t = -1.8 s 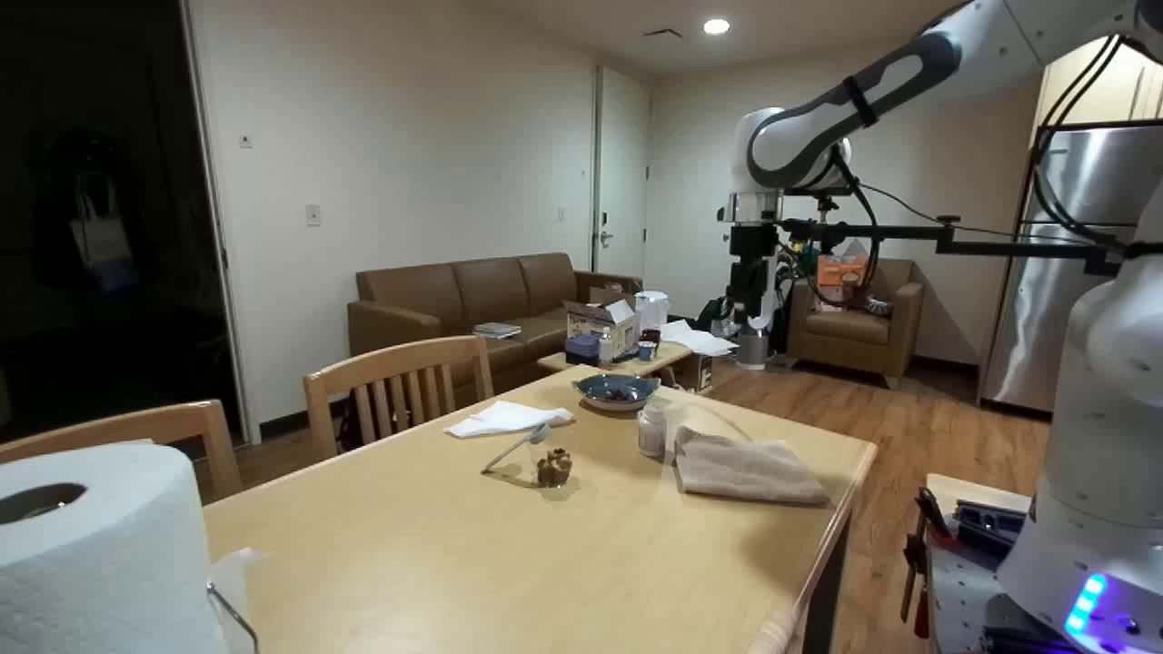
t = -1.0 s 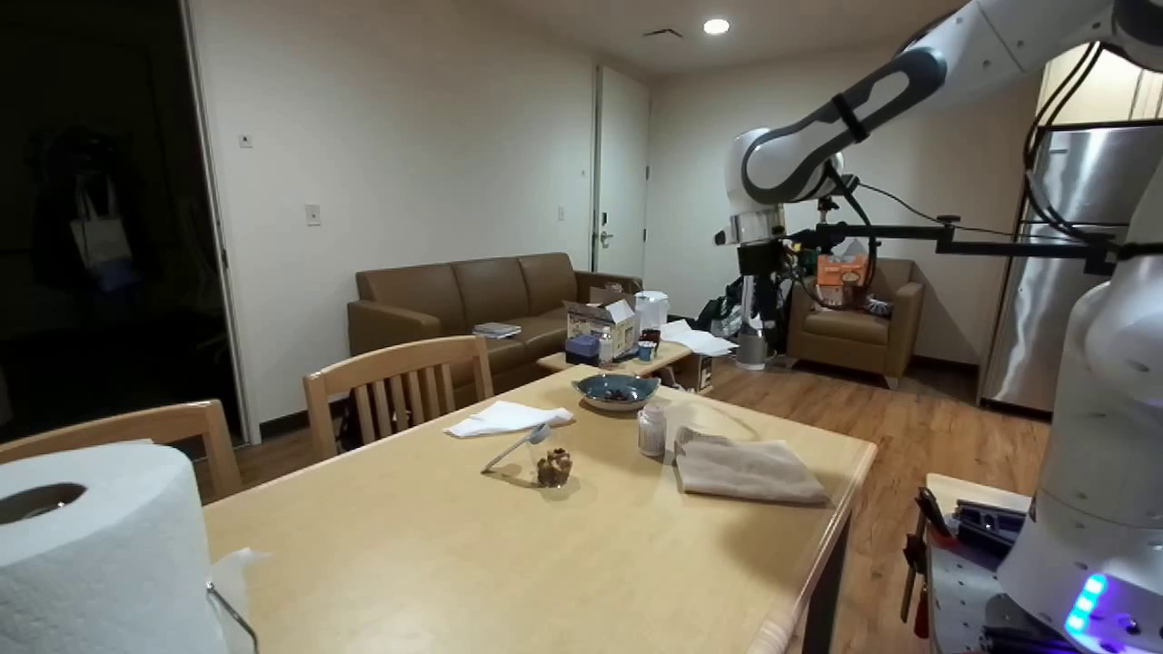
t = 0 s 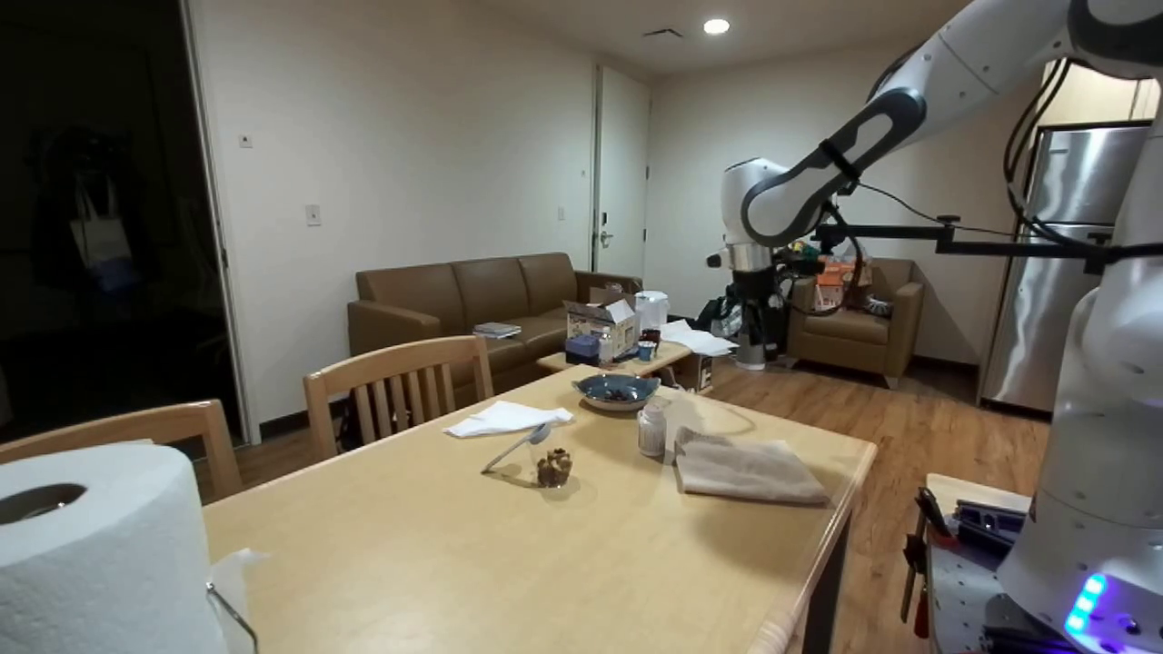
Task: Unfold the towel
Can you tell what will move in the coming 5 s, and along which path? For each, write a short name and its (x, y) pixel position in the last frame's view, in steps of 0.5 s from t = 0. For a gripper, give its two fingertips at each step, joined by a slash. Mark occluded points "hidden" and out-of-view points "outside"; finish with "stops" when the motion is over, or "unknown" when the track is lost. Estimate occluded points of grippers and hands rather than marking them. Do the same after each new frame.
gripper: (756, 344)/(770, 360) (751, 376)/(777, 391) (759, 388)/(791, 400) (729, 380)/(757, 400) (742, 411)/(762, 432) (753, 431)/(767, 451) stops

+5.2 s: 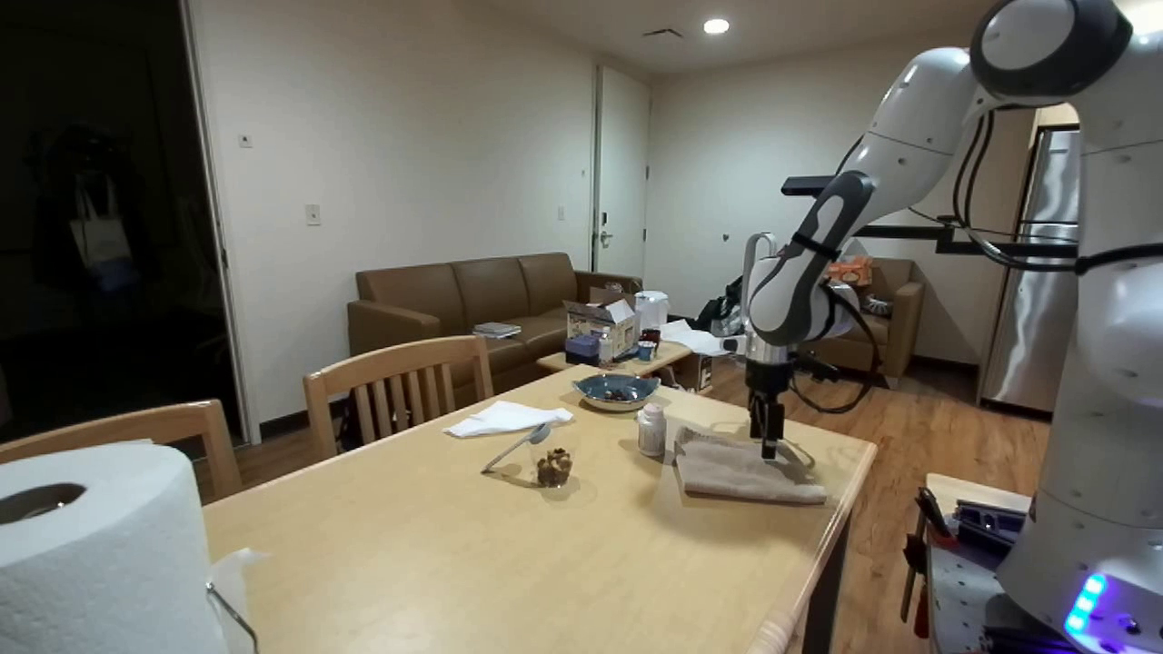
beige towel: (745, 470) (745, 470) (745, 470) (745, 470) (745, 470) (745, 470) (752, 460) (769, 456) stops
gripper: (756, 438)/(767, 457) (750, 427)/(765, 449) (747, 423)/(760, 446) (747, 425)/(757, 447) (750, 424)/(758, 445) (762, 436)/(770, 458) (770, 441)/(772, 453) (797, 455)/(797, 457) (814, 465)/(813, 465) stops

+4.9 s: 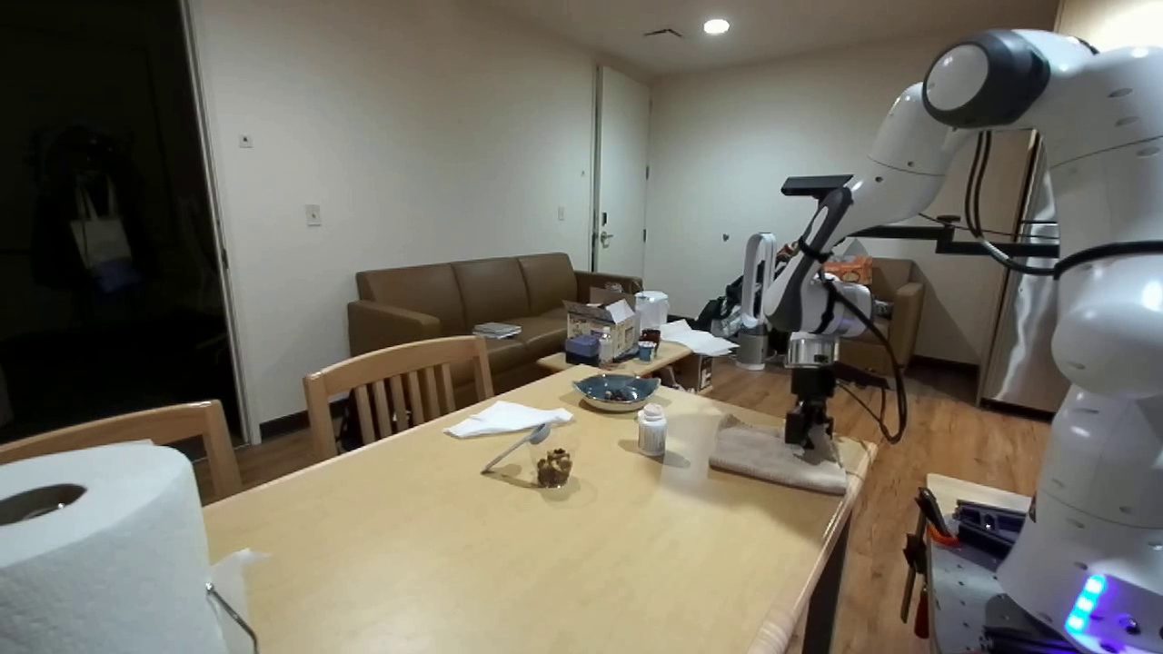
gripper: (809, 463)/(809, 463) (800, 455)/(792, 456) (805, 445)/(792, 450) (823, 438)/(814, 452) (822, 444)/(820, 454) (824, 451)/(823, 454) (828, 467)/(826, 468) (832, 469)/(822, 474) (831, 462)/(816, 468) (810, 429)/(795, 437) (784, 427)/(773, 438)

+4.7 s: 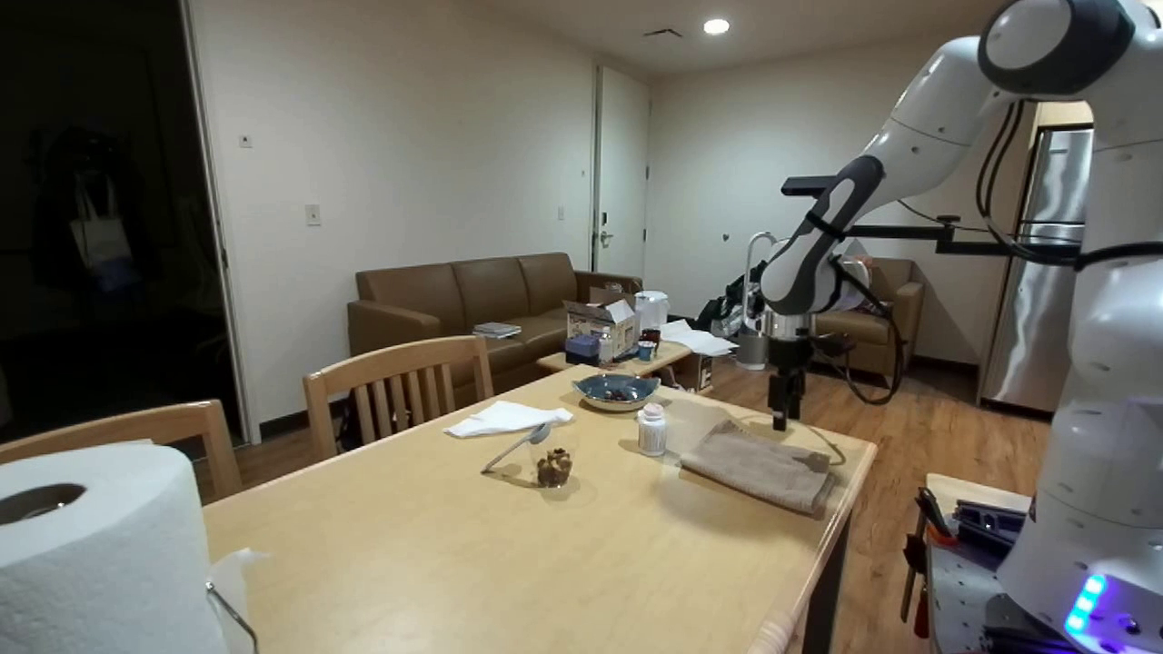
gripper: (794, 418)/(780, 429) (777, 438)/(768, 450) stops

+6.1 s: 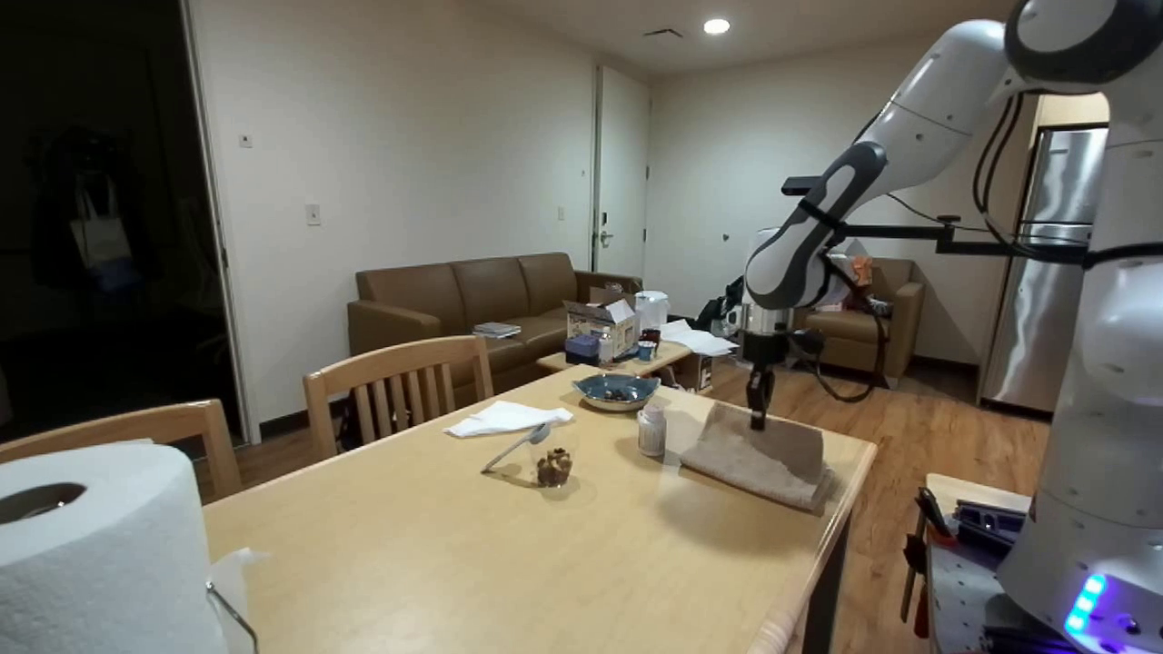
beige towel: (760, 456) (754, 452) (749, 454) (748, 470) (747, 485) (747, 491) (749, 488) (752, 483) (745, 489) (733, 507) (728, 513)
gripper: (759, 428)/(758, 429) (741, 419)/(741, 420) (716, 422)/(716, 422) (713, 444)/(713, 444) (734, 494)/(735, 494) (748, 534)/(750, 535) (745, 523)/(756, 533) (748, 505)/(762, 526) (735, 522)/(757, 546) (705, 545)/(728, 574) (699, 539)/(721, 569)

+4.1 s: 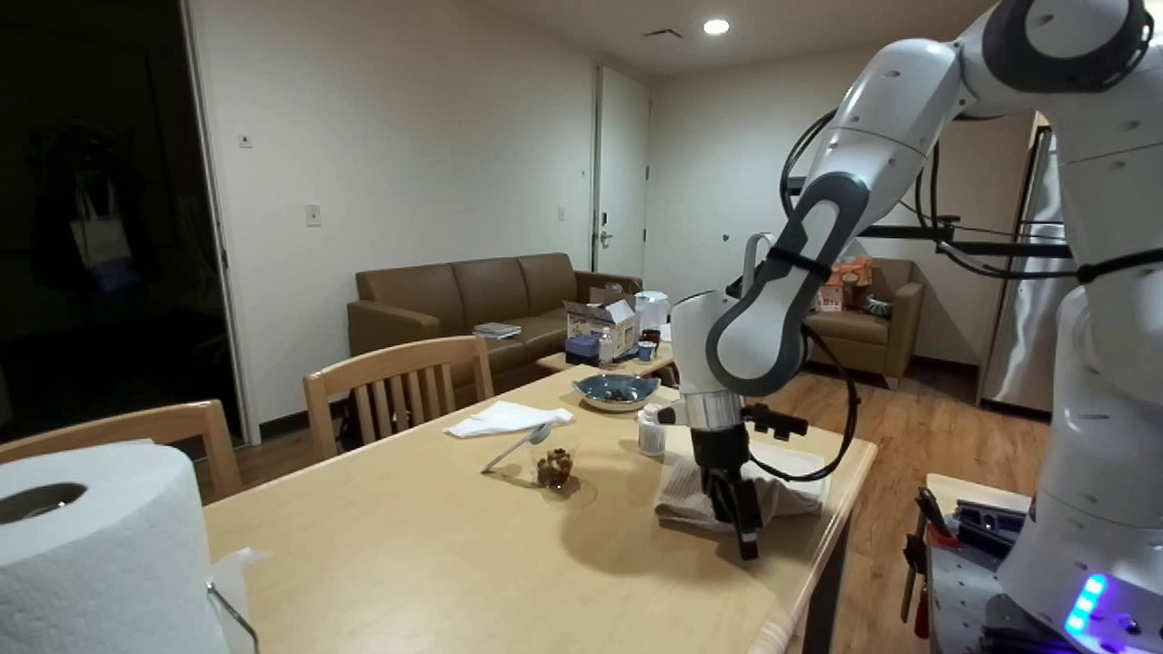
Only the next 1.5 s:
beige towel: (741, 492) (730, 513) stops
gripper: (726, 531)/(748, 556) (705, 545)/(727, 575) (694, 533)/(715, 564) (675, 517)/(698, 553)

